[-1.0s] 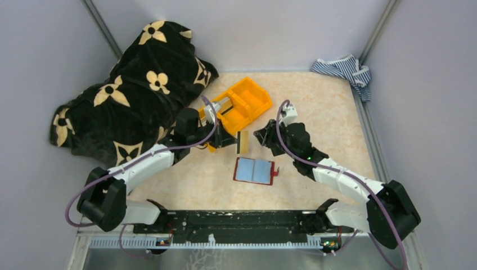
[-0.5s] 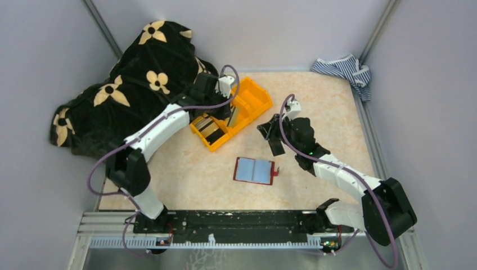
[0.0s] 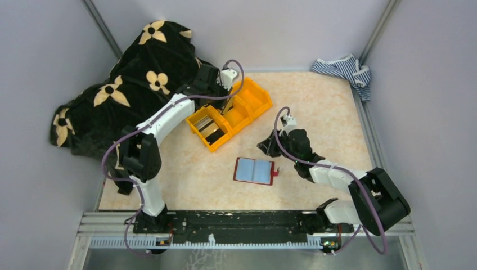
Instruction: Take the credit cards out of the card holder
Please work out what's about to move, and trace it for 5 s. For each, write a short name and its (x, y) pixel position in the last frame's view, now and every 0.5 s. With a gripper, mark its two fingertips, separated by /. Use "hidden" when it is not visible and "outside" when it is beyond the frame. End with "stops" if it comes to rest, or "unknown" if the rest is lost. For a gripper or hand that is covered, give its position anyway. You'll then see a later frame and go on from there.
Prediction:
gold credit card: (227, 105) (226, 98) (224, 104) (222, 110) (219, 116) stops
yellow three-compartment bin: (230, 113) (229, 114) (229, 114) (226, 117) (222, 121) stops
robot's left gripper: (227, 103)/(227, 103) (227, 95)/(227, 95) (224, 103)/(224, 103) (226, 111)/(226, 111) (222, 119)/(222, 119) (220, 117)/(220, 117) (217, 113)/(217, 113) (218, 115)/(218, 115) (216, 114)/(218, 116) (213, 113)/(216, 117) (211, 92)/(218, 98)
robot's right gripper: (258, 144)/(260, 144) (258, 145)/(260, 145) (260, 146)/(262, 146) (263, 152)/(265, 152) (262, 152)/(263, 152) (262, 154)/(263, 154) (261, 154)/(263, 154) (262, 155)/(263, 155) (261, 156)/(262, 156) (259, 156)/(260, 156) (257, 156)/(259, 156)

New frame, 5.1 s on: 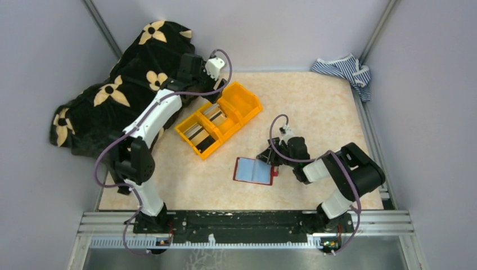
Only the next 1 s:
robot's left gripper: (208, 85)/(221, 95) (207, 97)/(225, 101) (210, 104)/(227, 107)
robot's right gripper: (257, 156)/(259, 156) (262, 138)/(266, 138) (265, 141)/(268, 141)

